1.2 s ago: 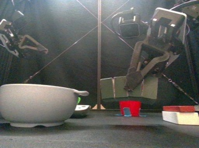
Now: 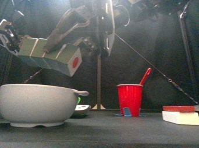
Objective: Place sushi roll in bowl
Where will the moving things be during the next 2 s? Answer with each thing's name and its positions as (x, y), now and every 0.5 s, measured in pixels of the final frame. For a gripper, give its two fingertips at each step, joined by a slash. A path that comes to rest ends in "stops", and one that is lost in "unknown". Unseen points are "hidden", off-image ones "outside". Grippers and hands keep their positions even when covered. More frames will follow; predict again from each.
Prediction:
green sushi roll: (50, 57) (47, 69) (47, 73) hidden hidden
robot's right gripper: (61, 39)/(70, 57) (51, 53)/(62, 69) (51, 56)/(62, 71) stops

